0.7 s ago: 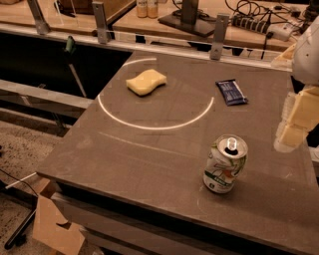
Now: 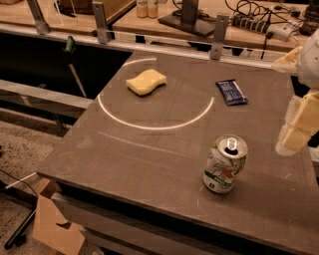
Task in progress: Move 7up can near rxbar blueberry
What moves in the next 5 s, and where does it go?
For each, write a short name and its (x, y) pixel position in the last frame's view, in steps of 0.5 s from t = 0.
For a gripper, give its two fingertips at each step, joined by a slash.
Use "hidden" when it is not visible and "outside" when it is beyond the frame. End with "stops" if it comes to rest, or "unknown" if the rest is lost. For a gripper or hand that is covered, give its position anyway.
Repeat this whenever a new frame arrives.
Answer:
white and green 7up can: (225, 164) (225, 164) (225, 164) (225, 164) (225, 164) (225, 164) (225, 164) (225, 164) (224, 162) (227, 160) (268, 159)
robot gripper: (274, 66)/(283, 151) (281, 85)/(295, 170) (288, 104)/(308, 189) (292, 117)/(311, 203) (275, 124)/(277, 206) (257, 126)/(256, 200) (241, 127)/(241, 197) (228, 127)/(230, 199) (222, 134)/(220, 190) (223, 140)/(215, 176) (264, 137)/(252, 171)

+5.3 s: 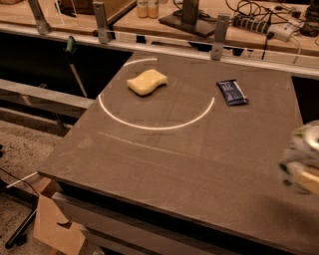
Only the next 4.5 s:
white and green 7up can: (305, 158) (314, 169) (313, 151) (308, 118) (303, 85) (292, 83) (281, 81) (271, 87) (266, 88) (267, 89)
robot gripper: (301, 134)/(285, 168) (315, 142)/(308, 174) (314, 126)/(308, 155) (307, 98)/(296, 123) (299, 70)/(285, 91) (289, 69)/(275, 87) (280, 68)/(266, 83) (270, 73)/(257, 88) (265, 75)/(251, 90) (291, 74)/(250, 102)

